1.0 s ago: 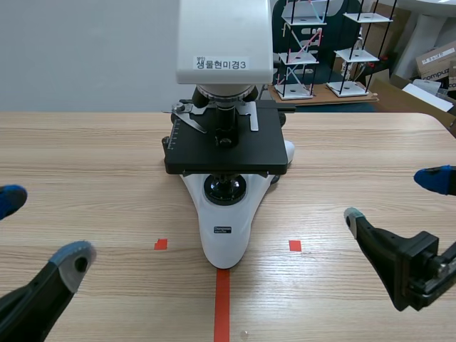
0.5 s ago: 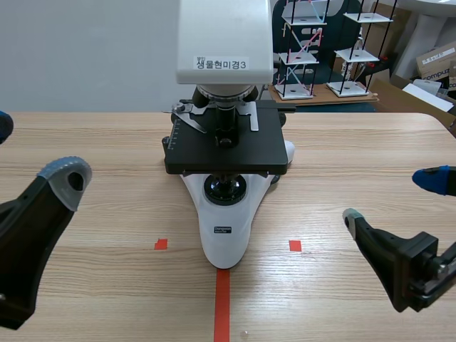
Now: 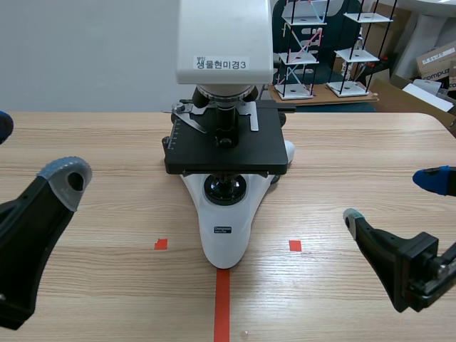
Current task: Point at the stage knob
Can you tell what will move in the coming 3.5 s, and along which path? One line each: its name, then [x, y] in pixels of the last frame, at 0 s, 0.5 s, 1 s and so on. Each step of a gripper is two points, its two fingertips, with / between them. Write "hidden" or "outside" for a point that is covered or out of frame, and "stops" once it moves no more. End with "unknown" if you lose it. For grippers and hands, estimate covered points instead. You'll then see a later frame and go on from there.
robot's right gripper: [357, 215]/[422, 179] [387, 202]/[408, 192] [361, 181]/[361, 181] [328, 157]/[329, 157] [317, 160]/[318, 160] stops

